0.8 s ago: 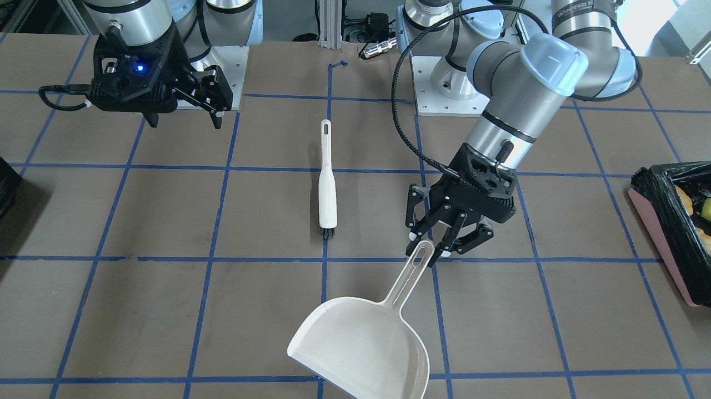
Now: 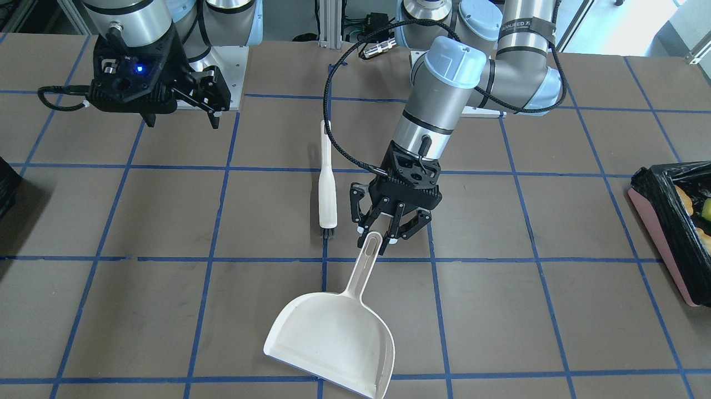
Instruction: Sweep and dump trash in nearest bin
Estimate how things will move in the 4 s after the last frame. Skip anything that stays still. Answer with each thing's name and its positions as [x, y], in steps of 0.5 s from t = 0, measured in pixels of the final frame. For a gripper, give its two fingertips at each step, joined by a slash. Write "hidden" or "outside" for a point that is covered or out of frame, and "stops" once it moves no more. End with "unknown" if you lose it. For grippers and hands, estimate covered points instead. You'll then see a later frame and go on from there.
white dustpan: [332, 332] [326, 328] [319, 323] stops
robot's left gripper: [377, 252]/[360, 246] [371, 249]/[353, 245] [352, 240]/[335, 236] [350, 229]/[326, 225] [375, 196]/[328, 192] [438, 176]/[387, 164] [521, 154]/[467, 147] [550, 145]/[496, 142] [544, 145]/[491, 141]

